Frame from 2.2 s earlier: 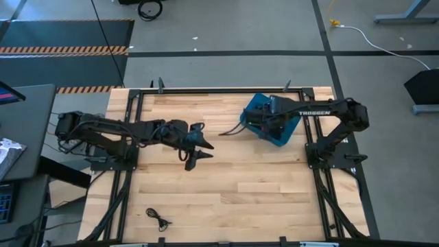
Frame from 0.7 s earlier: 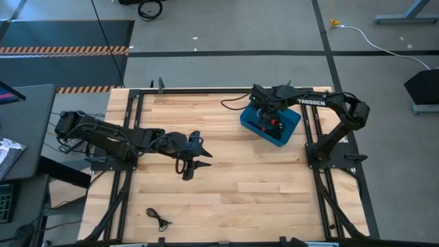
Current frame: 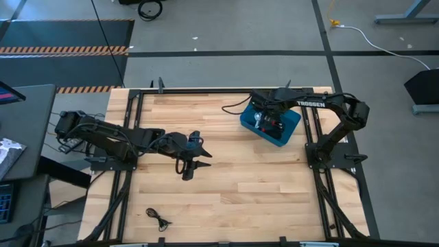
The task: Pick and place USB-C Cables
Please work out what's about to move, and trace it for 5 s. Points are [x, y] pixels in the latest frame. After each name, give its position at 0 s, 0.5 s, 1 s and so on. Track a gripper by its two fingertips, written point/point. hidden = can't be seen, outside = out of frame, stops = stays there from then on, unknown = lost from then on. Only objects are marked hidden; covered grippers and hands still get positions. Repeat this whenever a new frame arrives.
thin black coiled cable: [158, 219] [158, 219] [158, 219] hidden hidden hidden [193, 198] [208, 182] [213, 167] stops
robot's left gripper: [212, 157]/[211, 165] [200, 159]/[199, 166] [168, 190]/[166, 199] [159, 212]/[156, 220] [159, 216]/[155, 224] [167, 214]/[166, 216] [186, 196]/[185, 198] [210, 178]/[210, 180] [215, 160]/[215, 163] [217, 162]/[217, 165] [216, 164]/[216, 167]
robot's right gripper: [267, 116]/[270, 108] [249, 128]/[251, 120] [242, 167]/[241, 159] [240, 180]/[239, 171] [239, 179]/[238, 170] [237, 179]/[237, 171] [238, 181]/[237, 173] [232, 183]/[230, 173] [219, 175]/[216, 165] [217, 169]/[216, 159] [219, 163]/[220, 153]

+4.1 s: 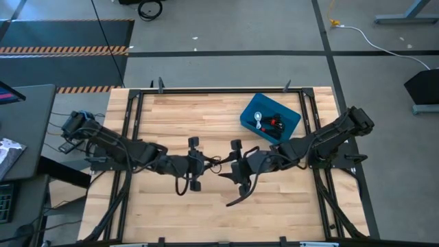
thin black coiled cable: [213, 164] [214, 164] [214, 165] [214, 165] [215, 165] [216, 163] [230, 147] hidden hidden hidden hidden
robot's left gripper: [216, 161]/[216, 164] [217, 163]/[217, 166] [216, 164]/[216, 167] [215, 160]/[215, 162] [216, 161]/[216, 163] [210, 156]/[211, 162] [197, 155]/[198, 165] [193, 163]/[193, 173] [191, 167]/[191, 177] stops
robot's right gripper: [218, 174]/[216, 163] [217, 167]/[216, 156] [219, 164]/[220, 153] [217, 173]/[215, 161] [214, 168]/[213, 160] [214, 164]/[214, 162] [226, 147]/[226, 145] [246, 118]/[246, 117] [255, 107]/[255, 106] [253, 112]/[254, 106] [252, 117]/[256, 107]

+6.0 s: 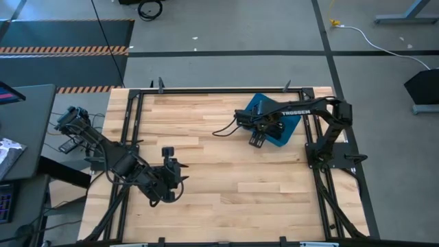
blue plastic bin: [270, 119] [270, 119] [270, 119] [266, 121] [261, 123] [252, 127] [238, 135] [228, 139] [220, 141] stops
robot's left gripper: [189, 167]/[189, 176] [188, 169]/[188, 178] [188, 169]/[188, 178] [188, 169]/[188, 178] [187, 169]/[188, 179] [187, 169]/[188, 179] [188, 170]/[188, 179] [187, 171]/[187, 180] [181, 178]/[181, 187] stops
robot's right gripper: [260, 136]/[263, 130] [261, 137]/[263, 132] [261, 136]/[262, 134] [259, 136]/[259, 135] [260, 137]/[260, 136] [249, 143]/[249, 143] [237, 154]/[237, 154] [224, 158]/[224, 158] [220, 162]/[220, 161] stops

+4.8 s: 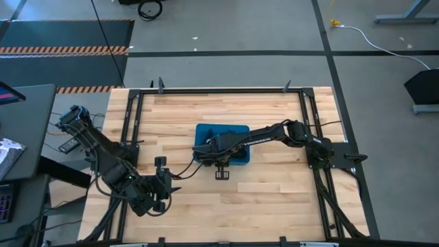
robot's left gripper: [181, 178]/[181, 187] [181, 178]/[181, 187] [181, 178]/[181, 187] [181, 178]/[181, 187] [181, 178]/[181, 187] [182, 175]/[183, 185] [192, 153]/[193, 162] [193, 135]/[193, 143] [193, 140]/[193, 141] [191, 138]/[191, 138] [175, 138]/[175, 138]
robot's right gripper: [221, 164]/[221, 164] [221, 164]/[221, 164] [221, 164]/[221, 164] [221, 165]/[221, 164] [222, 169]/[222, 166] [220, 166]/[220, 159] [229, 152]/[230, 145] [245, 145]/[246, 139] [241, 144]/[241, 143] [251, 143]/[251, 143] [260, 143]/[260, 143]

